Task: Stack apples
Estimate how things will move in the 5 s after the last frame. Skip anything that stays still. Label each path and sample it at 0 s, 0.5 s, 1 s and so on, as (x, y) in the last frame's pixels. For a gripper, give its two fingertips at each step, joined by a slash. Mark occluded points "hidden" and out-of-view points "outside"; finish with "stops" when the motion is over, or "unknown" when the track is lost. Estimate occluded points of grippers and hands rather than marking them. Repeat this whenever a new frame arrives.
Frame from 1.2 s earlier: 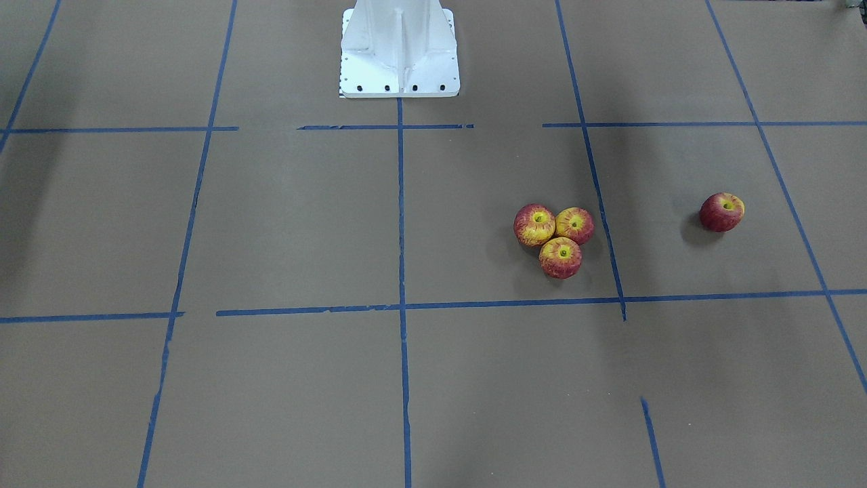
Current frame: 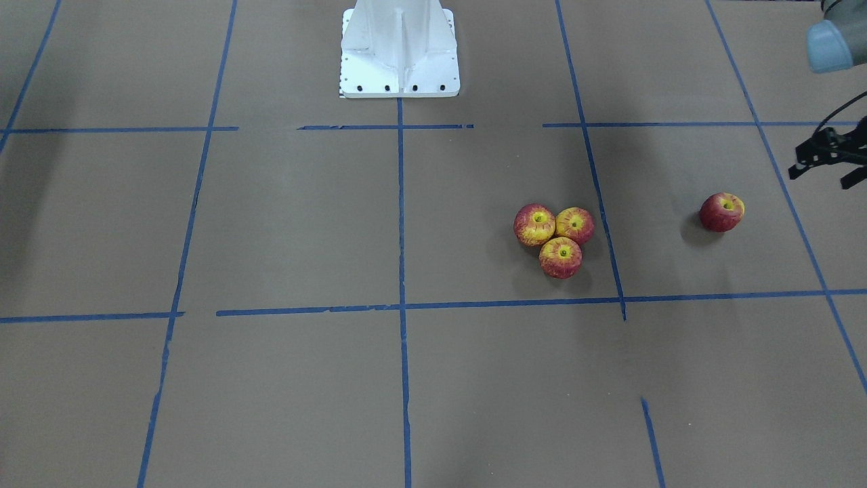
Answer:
dark red apple: (722, 211) (722, 211) (722, 211) (722, 211) (700, 206) (663, 202) (591, 201) (564, 205) (564, 211) (565, 216) (566, 221)
robot's left gripper: (842, 185)/(794, 175) (763, 202)/(720, 199) (753, 209)/(708, 209) (740, 215)/(696, 215) (725, 214)/(691, 213) (677, 208)/(641, 206) (592, 206)/(558, 206) (572, 206)/(538, 207) (578, 218)/(543, 220) (578, 229)/(544, 232) (583, 225)/(537, 227)

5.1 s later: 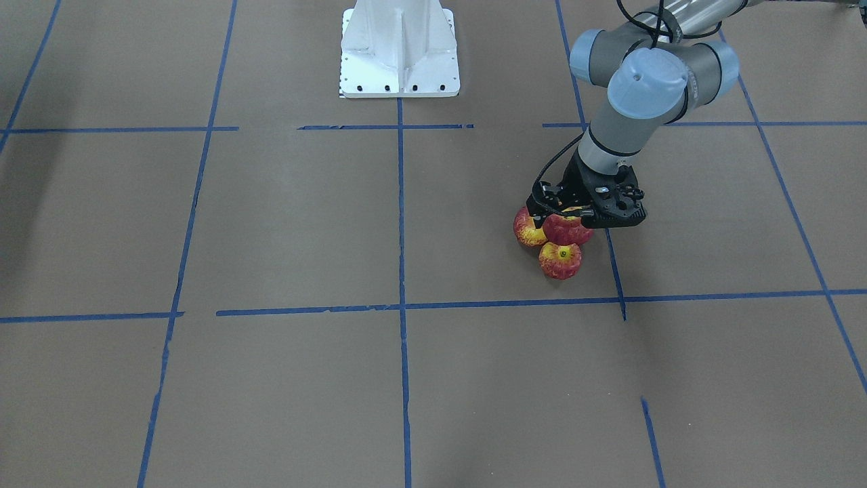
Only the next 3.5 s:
robot's left gripper: (583, 223)/(537, 226) (625, 219)/(574, 221) (761, 210)/(702, 204) outside outside outside outside outside

